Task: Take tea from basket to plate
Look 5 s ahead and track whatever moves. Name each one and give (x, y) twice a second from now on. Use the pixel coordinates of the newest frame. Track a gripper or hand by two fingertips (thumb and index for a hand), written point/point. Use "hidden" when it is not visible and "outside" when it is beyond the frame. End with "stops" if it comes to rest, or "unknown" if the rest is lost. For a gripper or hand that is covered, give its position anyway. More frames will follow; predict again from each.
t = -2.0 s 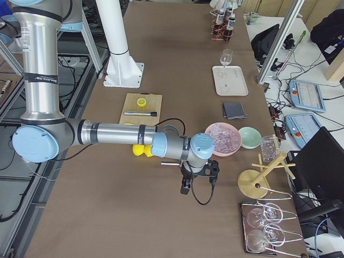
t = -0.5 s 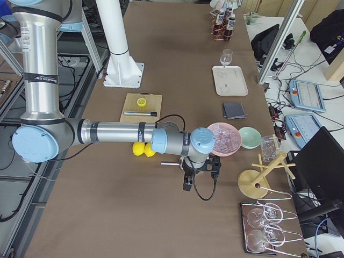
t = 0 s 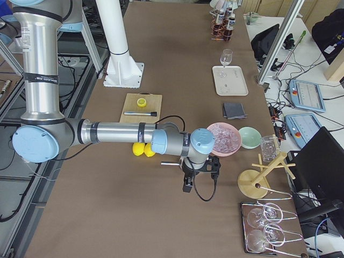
copper wire basket: (221, 26) (221, 26) (221, 26) (221, 26) (221, 26) (221, 26) (221, 26) (221, 26) (218, 25) (213, 23) (200, 24)
tea bottle: (229, 28) (229, 28) (229, 28) (229, 28) (229, 28) (229, 28) (229, 28) (229, 28) (226, 27) (220, 25) (208, 27)
tea bottle: (219, 23) (219, 23) (219, 23) (219, 23) (219, 23) (219, 23) (219, 23) (219, 23) (215, 22) (209, 20) (196, 21)
tea bottle: (227, 20) (227, 20) (227, 20) (227, 20) (227, 20) (227, 20) (227, 20) (227, 20) (224, 19) (219, 17) (207, 16)

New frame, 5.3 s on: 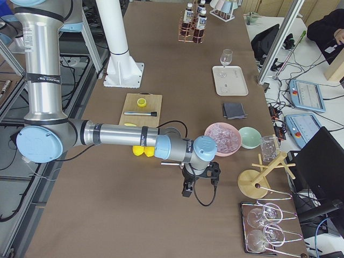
copper wire basket: (191, 24) (190, 40) (188, 55) (188, 59) (188, 63) (188, 66) stops
tea bottle: (200, 27) (198, 44) (196, 59) (196, 63) (196, 67) stops
tea bottle: (187, 21) (184, 37) (183, 52) (183, 56) (183, 59) stops
tea bottle: (199, 15) (197, 31) (194, 45) (193, 48) (192, 52) stops
person's hand: (341, 40)/(339, 44) (332, 47)/(329, 51) (324, 53)/(321, 57) stops
robot's left gripper: outside (189, 14)/(192, 14) (187, 29)/(191, 29) (188, 35)/(191, 35) (189, 39)/(192, 39) stops
robot's right gripper: (186, 174)/(184, 193) (185, 175)/(184, 193) (185, 176)/(183, 194) (188, 175)/(187, 193) (196, 162)/(197, 180) (201, 144)/(207, 162) (204, 125)/(213, 140) (215, 107)/(225, 120) (213, 87)/(221, 99) (200, 65)/(208, 76) (198, 61)/(210, 68)

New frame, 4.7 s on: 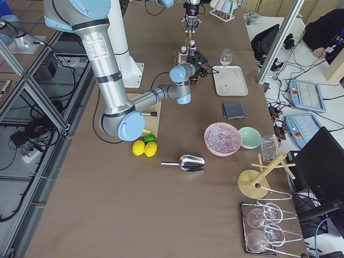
tea bottle: (196, 69) (196, 69) (196, 69) (196, 69) (196, 69) (196, 69) (196, 69) (196, 69) (196, 69) (196, 68) (196, 62)
robot's right gripper: (198, 60)/(208, 70) (198, 63)/(210, 68) (196, 55)/(208, 59) (194, 51)/(205, 55) (195, 52)/(205, 55) (195, 53)/(205, 57) (196, 54)/(204, 57) (196, 54)/(203, 57) (198, 54)/(201, 56) (198, 54)/(202, 56) (198, 48)/(202, 49)

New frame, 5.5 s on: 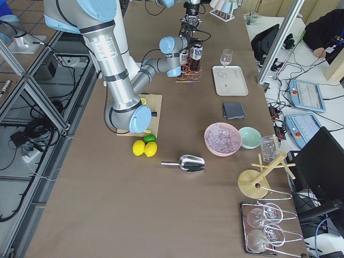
copper wire basket: (188, 66) (188, 66) (188, 66) (193, 58) (199, 44) (204, 33) (208, 26) (215, 21) (219, 19) stops
tea bottle: (196, 56) (204, 60) (212, 63) (223, 65) (235, 68) (240, 71) (236, 74) (233, 78) (232, 79) stops
tea bottle: (182, 61) hidden hidden hidden hidden (200, 30) (205, 23) (211, 19) (215, 17) stops
tea bottle: (191, 54) hidden hidden hidden hidden (210, 25) (215, 20) (221, 16) (225, 15) stops
robot's left gripper: (188, 37)/(191, 38) (188, 37)/(192, 37) (188, 37)/(191, 37) (191, 34)/(194, 34) (202, 12)/(205, 12) (206, 6)/(209, 6) outside outside outside outside outside
robot's right gripper: (198, 40)/(202, 42) (202, 36)/(206, 37) (213, 38)/(218, 40) (229, 51)/(233, 53) (245, 53)/(249, 55) (249, 57)/(252, 60) (242, 61)/(245, 64) (239, 67)/(242, 70) (239, 65)/(242, 68) (238, 65)/(240, 68) (235, 64)/(239, 68)

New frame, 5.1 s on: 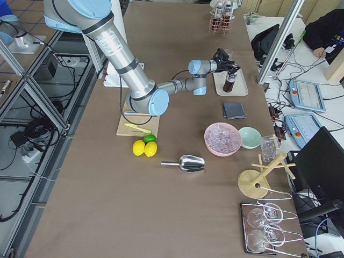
person's hand: (324, 53)/(321, 57) (324, 53)/(321, 57) (324, 53)/(321, 57) (324, 53)/(321, 57) (324, 53)/(321, 57) (330, 46)/(329, 49) (337, 39)/(338, 42) outside outside outside outside
robot's right gripper: (235, 64)/(239, 68) (230, 58)/(238, 66) (222, 56)/(231, 64) (211, 61)/(220, 69) (200, 76)/(208, 85) (195, 107)/(201, 118) (195, 134)/(195, 148) (186, 166)/(184, 183) (183, 171)/(180, 189) (182, 173)/(179, 191) (182, 174)/(178, 192)

